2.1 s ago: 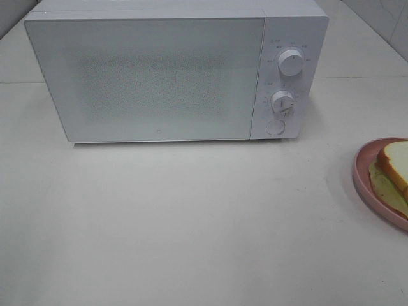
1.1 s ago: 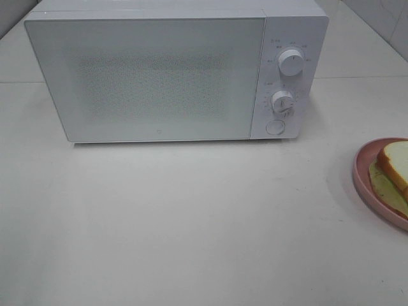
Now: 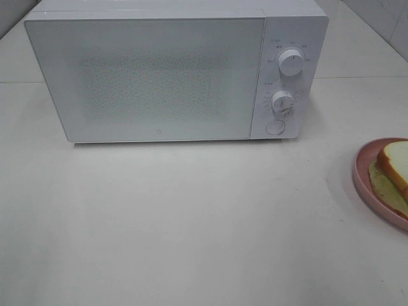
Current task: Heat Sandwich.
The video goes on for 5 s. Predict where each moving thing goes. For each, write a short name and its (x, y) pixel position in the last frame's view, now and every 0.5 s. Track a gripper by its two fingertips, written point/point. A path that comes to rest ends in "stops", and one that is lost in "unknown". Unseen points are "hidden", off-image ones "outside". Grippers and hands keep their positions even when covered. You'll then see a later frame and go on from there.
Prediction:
black robot gripper: outside outside (376, 57)/(380, 54) (361, 68)/(366, 64) (327, 93)/(332, 90) (291, 129)/(296, 127) (284, 149)/(289, 147) (288, 146)/(293, 143) (305, 142)/(307, 137) (307, 159)/(308, 154) (301, 161)/(301, 156)

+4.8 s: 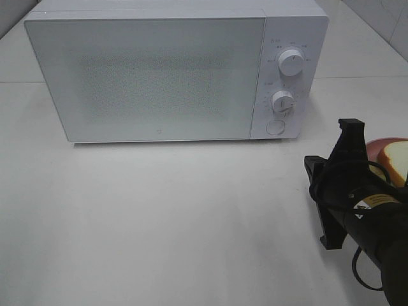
white microwave door: (152, 80) (152, 80) (152, 80) (152, 80) (152, 81) (151, 85) (140, 104) (110, 138) (93, 150) stops
black robot gripper: (307, 163)/(307, 158) (291, 157)/(292, 152) (275, 140)/(276, 136) (273, 134)/(274, 130) (272, 129)/(273, 125) (272, 128)/(274, 124) (273, 128)/(274, 124) (272, 128)/(274, 124) (273, 130)/(274, 126) (278, 138)/(279, 134) (281, 152)/(283, 149)

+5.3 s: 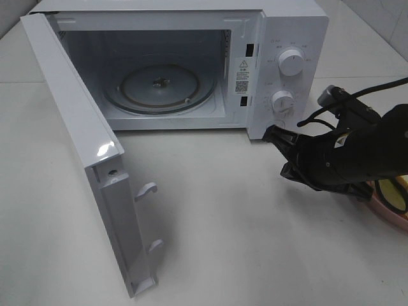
black robot gripper: (282, 159)/(284, 156) (301, 194)/(305, 192) (327, 183)/(343, 176) (353, 172)/(381, 159) (355, 178)/(392, 163) (341, 194)/(387, 176) (337, 203)/(385, 185) (345, 205)/(382, 190) (371, 200)/(381, 189) (381, 199)/(389, 188) (387, 201)/(394, 191)

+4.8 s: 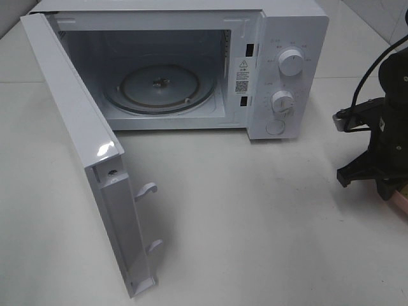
pink plate with sandwich: (407, 177) (407, 178) (407, 179) (402, 182) (380, 184) (348, 183) (318, 178) (295, 167) (281, 157) (271, 152) (260, 147)
black robot gripper: (386, 198)/(394, 188) (388, 207)/(395, 197) (391, 217)/(398, 207) (387, 228)/(393, 217) (375, 232)/(380, 220) (358, 232)/(361, 219) (340, 227)/(343, 213) (330, 208)/(333, 194) (324, 190)/(327, 177) (318, 179)/(321, 167) (312, 169)/(315, 157)

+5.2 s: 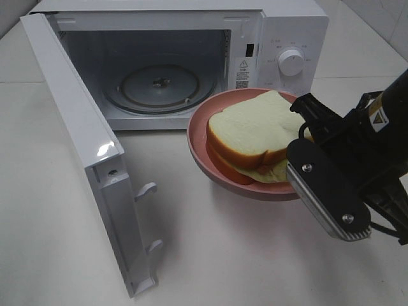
pink plate with sandwich: (256, 145) (217, 143) (195, 124) (179, 116) (166, 108) (156, 102) (159, 94) (156, 90) (154, 85) (158, 83) (158, 84)
black robot gripper: (310, 164)/(313, 153) (267, 161)/(270, 149) (240, 142)/(243, 131) (220, 134)/(223, 123) (202, 127)/(205, 117) (186, 122)/(189, 113) (176, 119)/(178, 110) (165, 114)/(167, 106) (160, 110)/(162, 102) (164, 109)/(165, 100) (163, 113)/(164, 98)

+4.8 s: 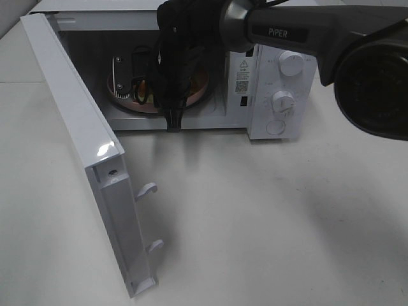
black robot gripper: (164, 110)/(164, 101) (162, 117)/(164, 94) (171, 118)/(173, 94) (189, 133)/(191, 103) (221, 150)/(222, 116) (255, 155)/(265, 124) (289, 161)/(307, 131) (323, 166)/(349, 139) outside outside outside

